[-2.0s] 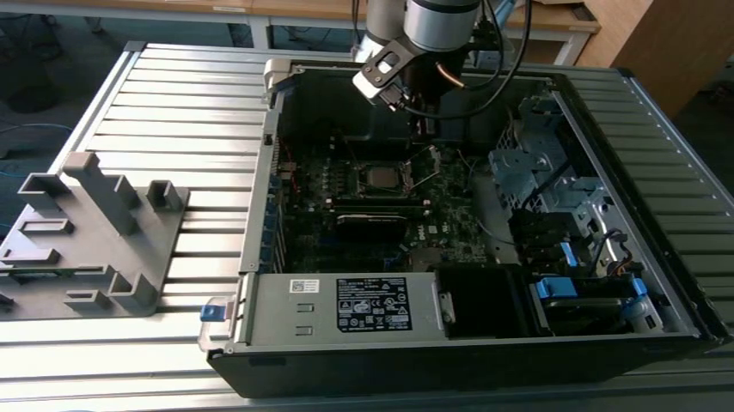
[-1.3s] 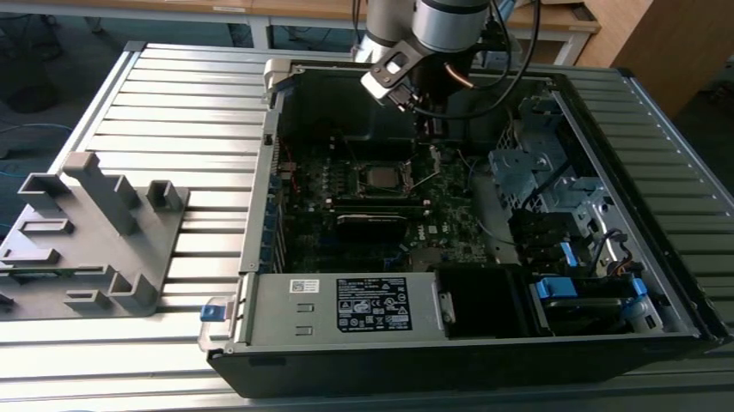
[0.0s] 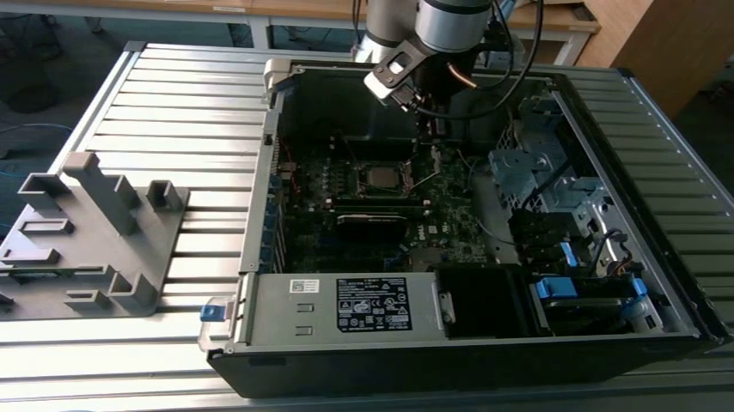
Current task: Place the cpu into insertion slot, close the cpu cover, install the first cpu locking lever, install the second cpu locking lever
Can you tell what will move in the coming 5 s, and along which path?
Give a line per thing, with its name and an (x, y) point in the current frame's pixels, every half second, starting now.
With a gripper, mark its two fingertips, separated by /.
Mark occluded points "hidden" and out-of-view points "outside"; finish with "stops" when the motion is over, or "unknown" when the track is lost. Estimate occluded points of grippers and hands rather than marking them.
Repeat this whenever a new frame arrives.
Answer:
gripper: (423, 152)/(423, 152) (427, 152)/(427, 152) (429, 152)/(429, 152) (429, 152)/(429, 152) (435, 152)/(435, 152) (443, 152)/(443, 152) (450, 152)/(450, 152) (452, 153)/(451, 153) (450, 157)/(450, 157) stops

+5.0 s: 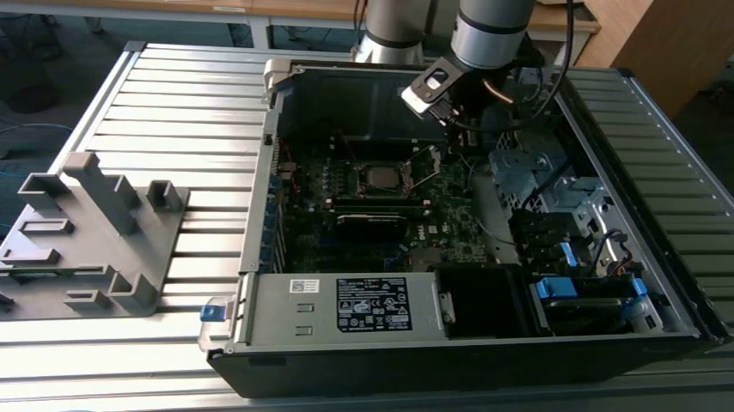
metal CPU socket cover: (422, 167) (420, 166) (415, 164) (402, 169) (384, 177) stops
gripper: (448, 159)/(448, 159) (442, 159)/(442, 159) (432, 159)/(432, 159) (420, 160)/(420, 159) (407, 160)/(407, 160) (405, 160)/(405, 160) (401, 161)/(401, 160) stops

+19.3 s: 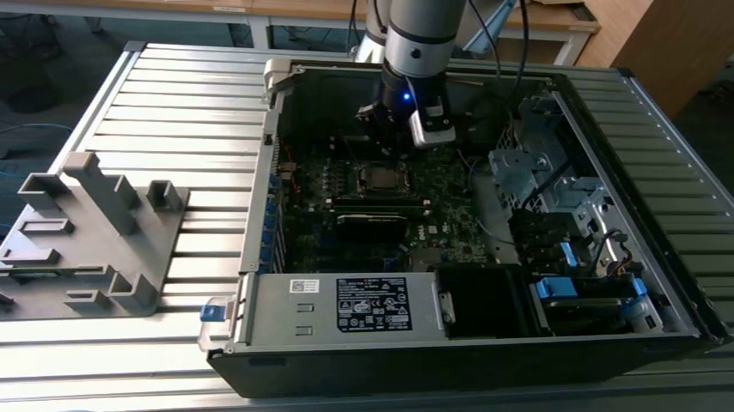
gripper: (395, 167)/(394, 167) (394, 167)/(394, 167) (395, 169)/(394, 168) (394, 171)/(393, 171) (387, 172)/(387, 172) (381, 172)/(381, 172) (380, 172)/(380, 172) (376, 173)/(375, 173) stops

